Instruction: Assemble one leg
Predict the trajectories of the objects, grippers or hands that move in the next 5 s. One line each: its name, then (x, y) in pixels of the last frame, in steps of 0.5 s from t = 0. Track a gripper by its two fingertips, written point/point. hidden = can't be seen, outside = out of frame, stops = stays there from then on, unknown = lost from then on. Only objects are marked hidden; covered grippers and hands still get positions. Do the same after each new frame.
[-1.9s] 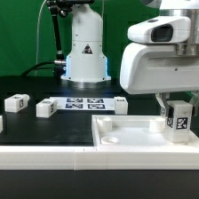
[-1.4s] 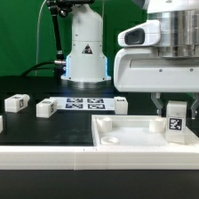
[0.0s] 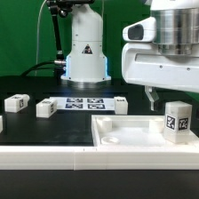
white table leg with tags: (178, 122) (178, 122) (177, 122) (176, 123) (174, 123) (174, 123) (177, 123) stops
gripper: (161, 111)/(197, 118) (160, 113)/outside (160, 116)/(197, 114) (165, 115)/(185, 114) (165, 115)/(182, 115) (165, 115)/(183, 117) (172, 114)/(185, 118) (168, 113)/(189, 119) (161, 112)/(197, 117) (161, 116)/outside (161, 118)/outside

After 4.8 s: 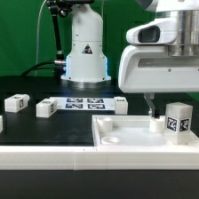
gripper: (160, 118)/outside (160, 119)/(195, 116) (170, 119)/(185, 117) (168, 119)/(184, 118) (167, 118)/(185, 119) (171, 117)/(186, 120) (171, 117)/(186, 121) (161, 115)/(194, 120) (160, 114)/outside (161, 115)/outside (162, 116)/(196, 114)

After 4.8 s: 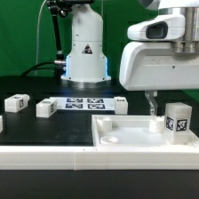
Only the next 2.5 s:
white table leg with tags: (178, 123) (177, 124) (177, 124) (175, 124) (169, 123) (164, 123)
white square tabletop: (147, 134) (147, 134) (147, 134) (145, 134) (138, 133) (132, 132)
gripper: (161, 116)/(197, 114) (171, 115)/(187, 114) (169, 115)/(187, 115) (169, 115)/(187, 116) (161, 114)/(179, 116) (152, 113)/(183, 118)

